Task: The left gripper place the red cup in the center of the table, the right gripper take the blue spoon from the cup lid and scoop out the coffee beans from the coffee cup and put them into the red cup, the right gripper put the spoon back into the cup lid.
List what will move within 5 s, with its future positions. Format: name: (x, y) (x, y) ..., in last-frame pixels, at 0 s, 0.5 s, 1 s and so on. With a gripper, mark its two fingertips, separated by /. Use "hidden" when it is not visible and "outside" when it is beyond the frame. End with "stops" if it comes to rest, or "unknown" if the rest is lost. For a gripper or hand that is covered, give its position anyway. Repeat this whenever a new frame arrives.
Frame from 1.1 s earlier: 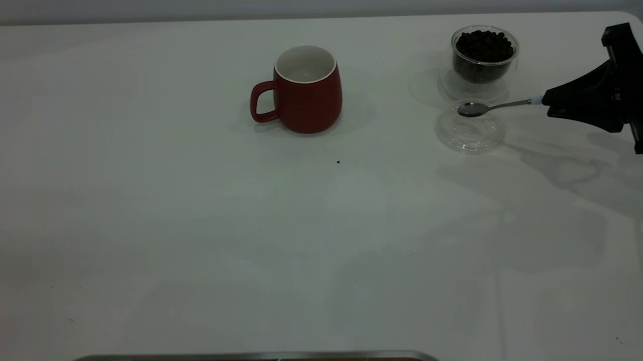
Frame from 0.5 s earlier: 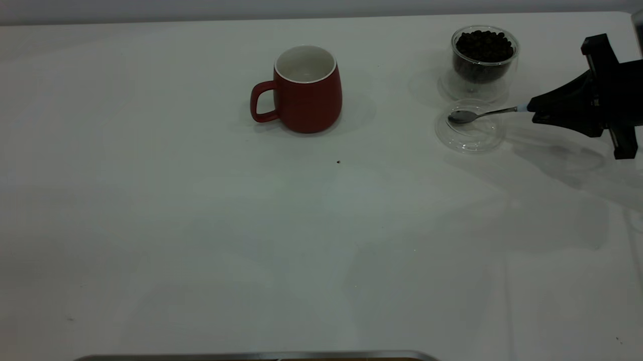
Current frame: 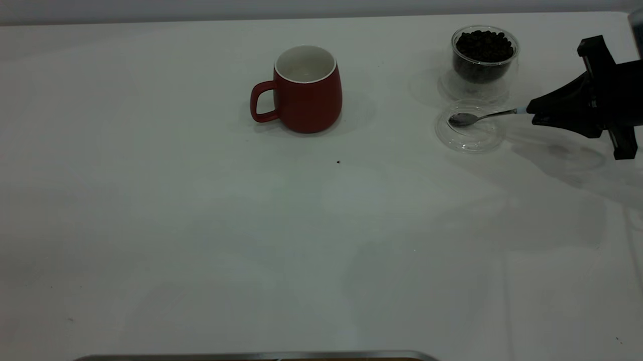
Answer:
metal spoon with light blue handle: (505, 113) (505, 113) (496, 113) (489, 115) (488, 118) (488, 121) stops
robot's right gripper: (535, 110)/(537, 117) (535, 111)/(538, 117) (522, 107)/(525, 113) (514, 119)/(516, 125) (512, 121)/(515, 128) (513, 126)/(521, 145) (514, 126)/(530, 154) (563, 44)/(590, 71) outside outside outside

